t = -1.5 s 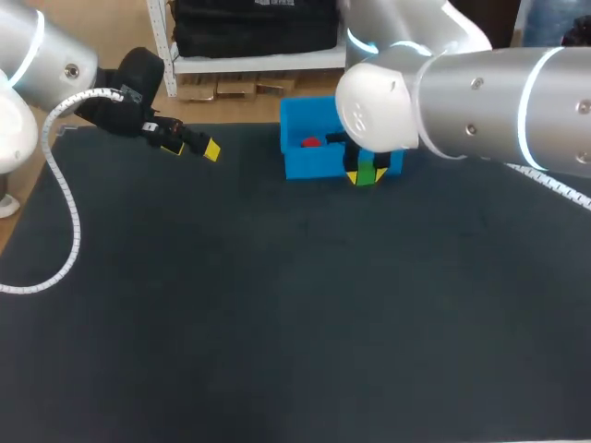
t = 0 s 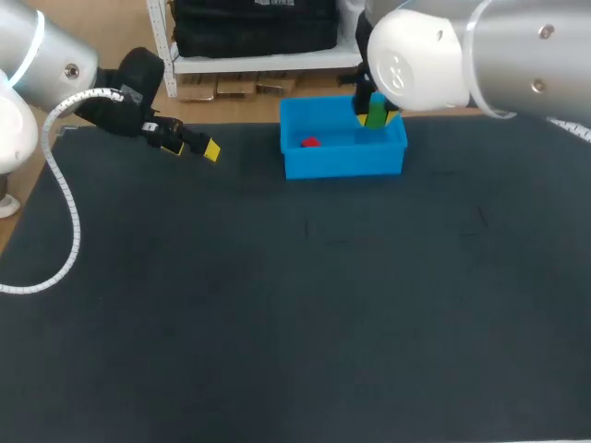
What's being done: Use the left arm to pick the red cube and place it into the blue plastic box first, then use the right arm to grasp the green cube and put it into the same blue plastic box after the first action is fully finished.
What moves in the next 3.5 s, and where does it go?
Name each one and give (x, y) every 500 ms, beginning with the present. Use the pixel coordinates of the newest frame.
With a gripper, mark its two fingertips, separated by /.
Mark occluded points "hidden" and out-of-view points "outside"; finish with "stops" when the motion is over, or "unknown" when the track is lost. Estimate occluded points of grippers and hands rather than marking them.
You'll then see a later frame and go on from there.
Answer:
green cube: (376, 114) (376, 91) (376, 71) (373, 59) (369, 55) hidden hidden hidden
robot's right gripper: (364, 124)/(382, 122) (366, 95)/(384, 92) (364, 82)/(382, 79) (365, 66)/(383, 62) (361, 63)/(378, 59) (357, 58)/(374, 55) (358, 52)/(374, 49) (359, 59)/(375, 55)

